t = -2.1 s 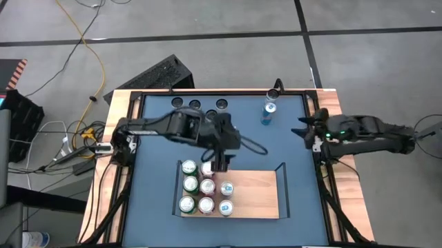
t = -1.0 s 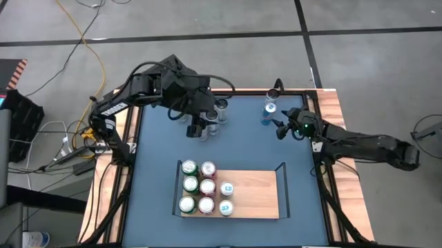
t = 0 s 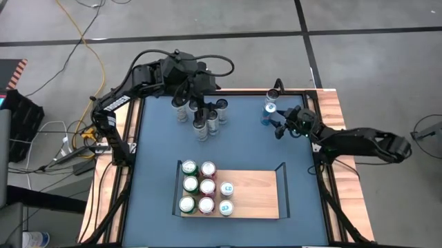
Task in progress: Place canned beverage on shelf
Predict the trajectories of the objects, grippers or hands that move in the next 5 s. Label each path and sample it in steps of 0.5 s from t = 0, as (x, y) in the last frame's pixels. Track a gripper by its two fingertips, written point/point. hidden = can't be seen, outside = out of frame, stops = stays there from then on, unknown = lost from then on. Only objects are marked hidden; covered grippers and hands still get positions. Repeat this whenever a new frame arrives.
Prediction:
blue can with silver top: (268, 114) (267, 114) (267, 114) (265, 115) (255, 120) (248, 122) (247, 125) (247, 127) stops
robot's left gripper: (221, 89)/(223, 106) (221, 89)/(223, 106) (220, 90)/(222, 106) (221, 92)/(223, 108) (235, 109)/(234, 124) (239, 110)/(237, 126) (246, 114)/(243, 129) (249, 117)/(246, 132) (250, 118)/(247, 133) (249, 123)/(247, 136) (250, 125)/(247, 137)
robot's right gripper: (269, 119)/(276, 111) (264, 120)/(271, 113) (261, 119)/(265, 114) (260, 120)/(263, 115) (252, 126)/(255, 120) (246, 128)/(248, 121) (246, 130)/(248, 123) (246, 132)/(249, 124) (246, 134)/(248, 127) stops

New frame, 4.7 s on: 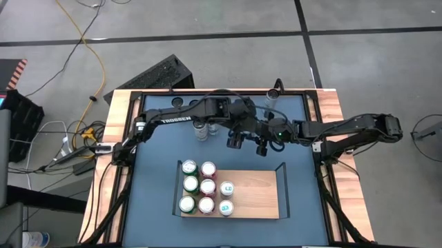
blue can with silver top: (247, 130) (246, 130) (234, 134) hidden hidden hidden hidden (229, 168) (228, 170) stops
robot's left gripper: (249, 124)/(247, 136) (249, 126)/(247, 137) (235, 124)/(233, 136) (226, 141)/(226, 154) (233, 156)/(233, 169) (231, 158)/(231, 170) (231, 158)/(232, 170) (227, 158)/(228, 169) (226, 160)/(227, 171) stops
robot's right gripper: (246, 135)/(248, 127) (246, 139)/(248, 127) (253, 137)/(256, 123) (275, 116)/(281, 102) (280, 113)/(288, 98) (281, 114)/(287, 100) (281, 114)/(287, 100) (281, 111)/(288, 97) stops

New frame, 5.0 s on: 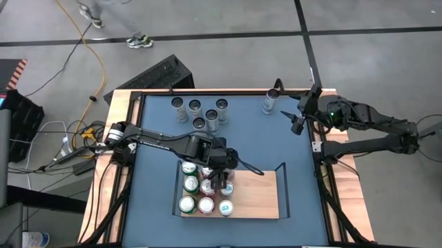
robot's left gripper: (228, 161)/(229, 173) (228, 161)/(228, 173) (229, 163)/(230, 174) (229, 164)/(229, 176) (229, 163)/(229, 179) (228, 162)/(228, 178) (225, 161)/(226, 176) (216, 148)/(218, 163) (200, 112)/(203, 128) stops
robot's right gripper: (281, 110)/(289, 96) (281, 110)/(289, 96) (282, 112)/(290, 97) (283, 112)/(290, 98) (283, 112)/(290, 98) (283, 112)/(290, 98) (283, 112)/(290, 98) (272, 109)/(280, 96) (250, 111)/(257, 98) (250, 106)/(258, 94) (252, 103)/(261, 91)

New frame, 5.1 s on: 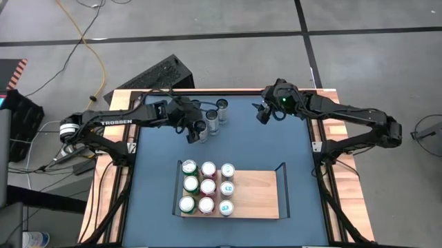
silver can with black top: (201, 131) (200, 130) (200, 130) (201, 130) (204, 129) (213, 127) (234, 131) (248, 154) (250, 172) hidden (250, 194)
robot's left gripper: (201, 115)/(205, 128) (198, 115)/(204, 128) (196, 116)/(202, 129) (199, 120)/(204, 132) (200, 123)/(205, 133) (208, 116)/(213, 126) (234, 119)/(237, 132) (257, 147)/(259, 161) (251, 172)/(252, 187) (252, 193)/(252, 208) (252, 194)/(253, 208)
robot's right gripper: (253, 103)/(261, 91) (253, 104)/(261, 92) (253, 104)/(261, 92) (253, 104)/(262, 92) (254, 106)/(262, 94) (261, 101)/(270, 90) (269, 104)/(278, 92) (277, 98)/(286, 87) (277, 97)/(287, 87) (275, 99)/(285, 89) (272, 100)/(282, 90)

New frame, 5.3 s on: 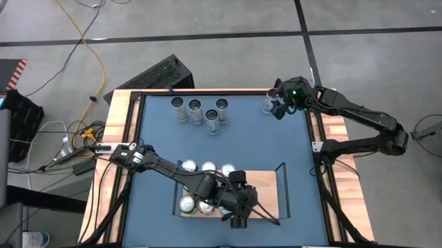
silver can with black top: (249, 196) hidden hidden hidden hidden hidden hidden hidden (246, 205) stops
robot's left gripper: (251, 194)/(252, 208) (250, 195)/(250, 210) (250, 199)/(250, 214) (250, 199)/(250, 213) (249, 199)/(249, 214) (250, 200)/(249, 214) (251, 199)/(250, 217) (248, 195)/(249, 214) (247, 195)/(248, 214) (247, 191)/(248, 210) (230, 140)/(235, 158)

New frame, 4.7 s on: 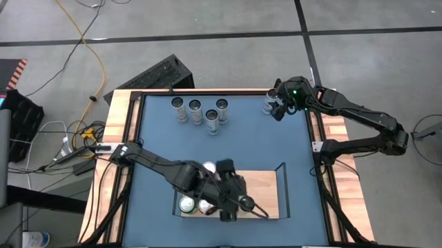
robot's left gripper: (243, 181)/(244, 200) (230, 115)/(235, 133) (224, 96)/(227, 110) (219, 107)/(217, 120) (213, 109)/(211, 121) (206, 96)/(205, 109) (212, 107)/(211, 120) (193, 92)/(195, 104) (211, 102)/(210, 116) (218, 112)/(215, 124) (218, 111)/(214, 124)
robot's right gripper: (269, 102)/(277, 91) (269, 102)/(277, 91) (269, 101)/(277, 89) (271, 93)/(281, 82) (274, 88)/(285, 79) (274, 87)/(285, 78) (274, 87)/(285, 78) stops

